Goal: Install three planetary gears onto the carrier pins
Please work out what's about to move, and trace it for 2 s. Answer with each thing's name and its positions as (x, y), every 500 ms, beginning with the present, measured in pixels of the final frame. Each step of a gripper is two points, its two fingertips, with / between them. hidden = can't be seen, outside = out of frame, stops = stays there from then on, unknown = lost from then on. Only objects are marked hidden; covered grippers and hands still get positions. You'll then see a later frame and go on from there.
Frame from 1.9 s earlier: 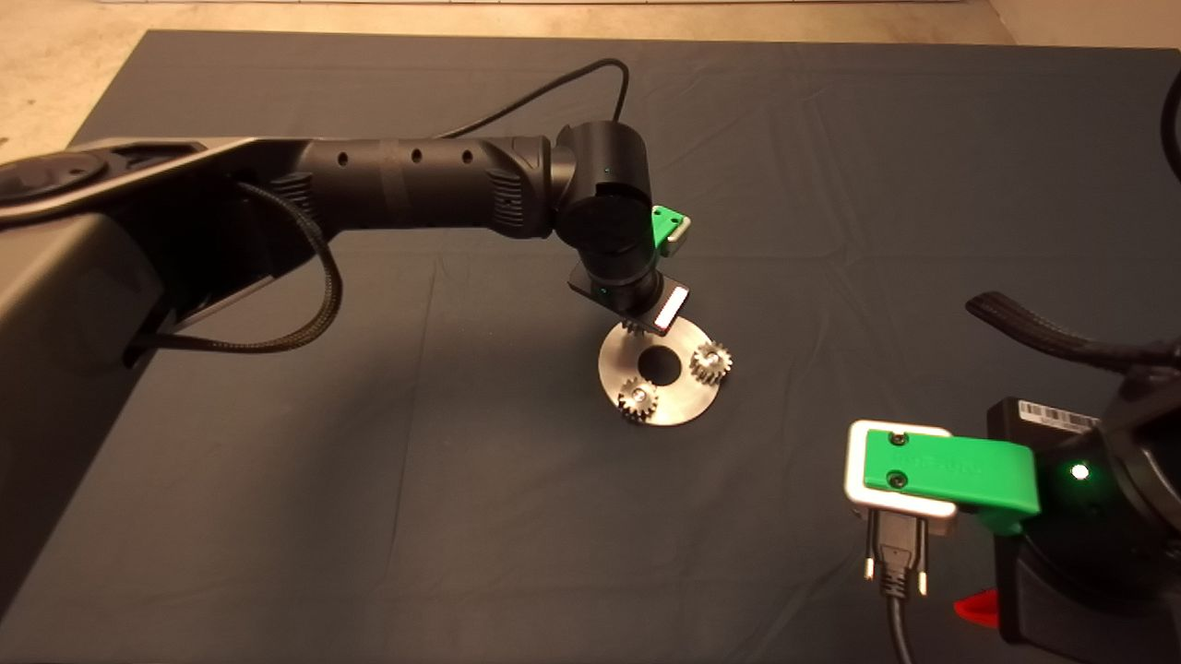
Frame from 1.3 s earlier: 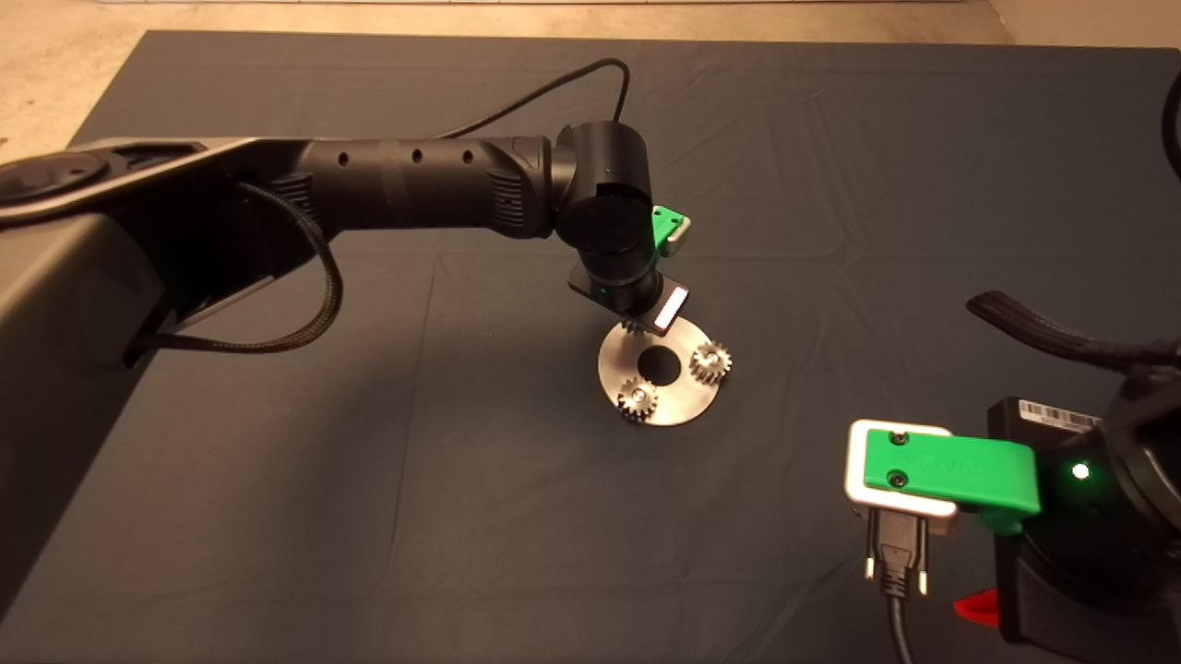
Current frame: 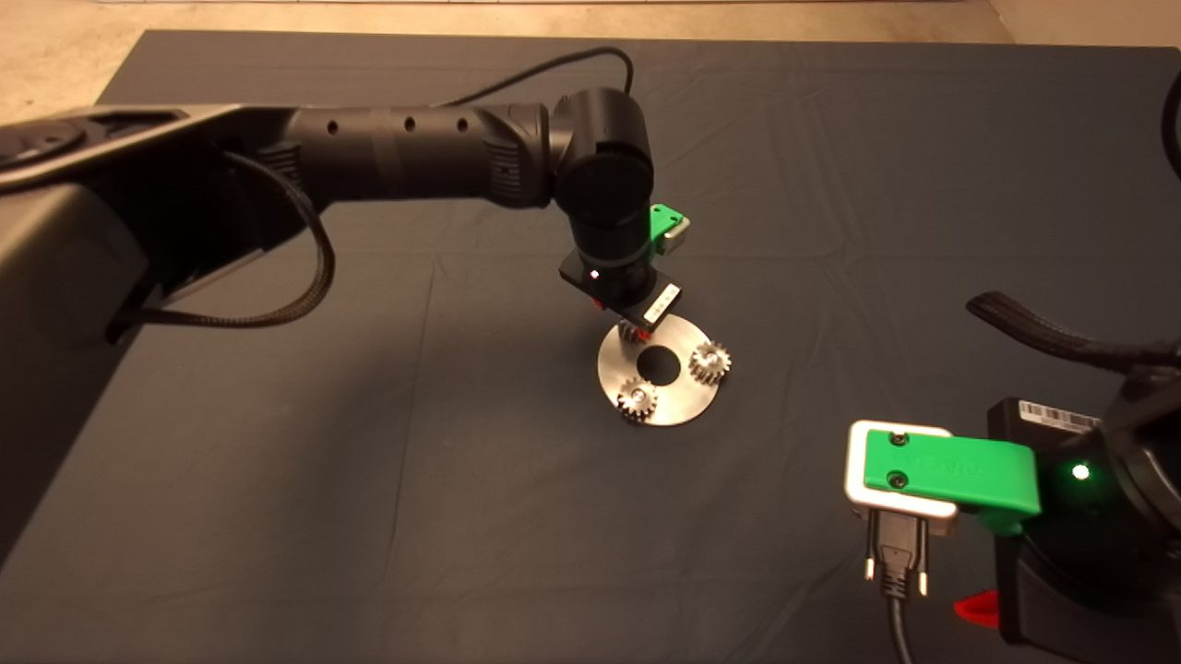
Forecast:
robot's left gripper: (614, 318)/(646, 336) (592, 315)/(624, 339) (578, 408)/(611, 443) (534, 386)/(570, 432) (487, 347)/(528, 400)
robot's right gripper: (972, 608)/(969, 521) (972, 609)/(970, 522) (961, 631)/(957, 545) (958, 617)/(958, 533) (975, 530)/(991, 448)

